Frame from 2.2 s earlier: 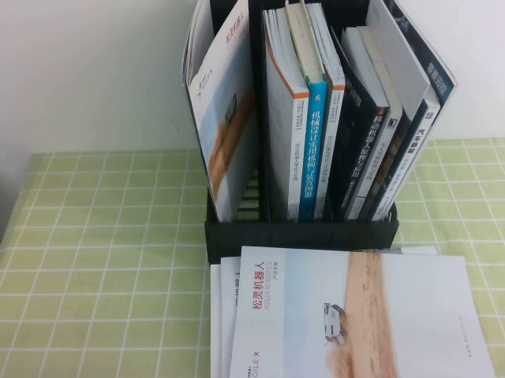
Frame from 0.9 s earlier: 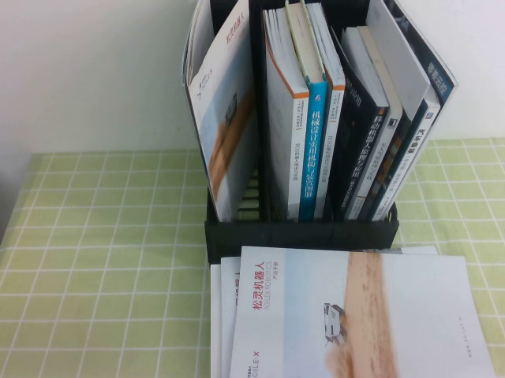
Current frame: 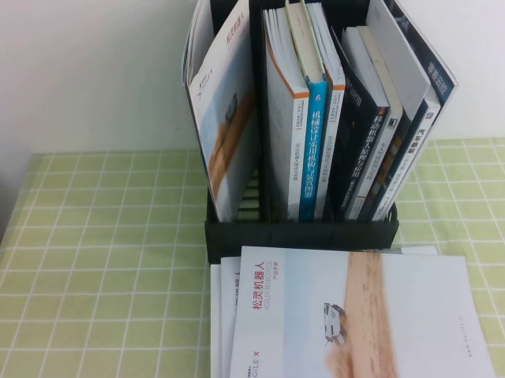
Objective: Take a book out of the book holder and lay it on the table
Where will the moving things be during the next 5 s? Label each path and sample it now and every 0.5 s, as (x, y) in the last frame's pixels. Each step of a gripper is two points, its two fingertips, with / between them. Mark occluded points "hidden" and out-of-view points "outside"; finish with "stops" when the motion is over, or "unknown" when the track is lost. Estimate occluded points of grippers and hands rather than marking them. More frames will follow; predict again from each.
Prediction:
white brochure with desert car cover: (226, 114) (226, 114) (226, 114) (226, 114) (226, 114) (227, 113) (230, 112) (234, 111) (242, 109) (233, 111) (251, 104)
robot's left gripper: outside outside outside (85, 127)/(85, 127) (194, 93)/(194, 93) (186, 98)/(187, 98) (201, 101)/(201, 101) (202, 100)/(202, 100) stops
robot's right gripper: outside outside outside (352, 234)/(352, 234) (265, 162)/(265, 162) (246, 147)/(246, 147) (231, 159)/(236, 156) (205, 159)/(228, 150) (222, 160)/(245, 151) (209, 142)/(223, 137) (224, 71)/(225, 71)

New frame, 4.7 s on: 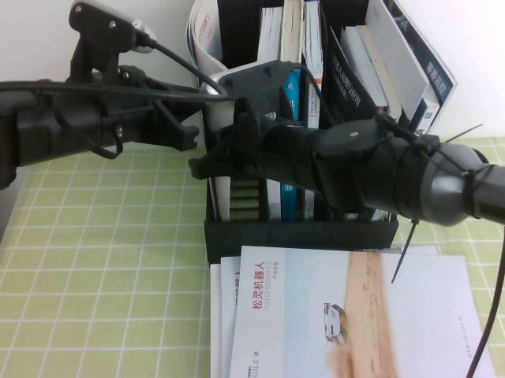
white brochure with desert car cover: (225, 112) (268, 98) (242, 133) (338, 173) (364, 291) (364, 317) stops
robot's left gripper: (203, 98)/(203, 98) (202, 93)/(202, 93) (51, 76)/(51, 76) outside (26, 372)/(26, 372) (26, 370)/(26, 370) outside (4, 340)/(4, 340) (14, 359)/(14, 359) (19, 368)/(19, 368) outside
robot's right gripper: (210, 140)/(212, 139) outside outside (350, 187)/(350, 186) (325, 293)/(325, 292) (332, 354)/(334, 340) outside/(287, 360) (432, 231)/(432, 230) outside outside outside

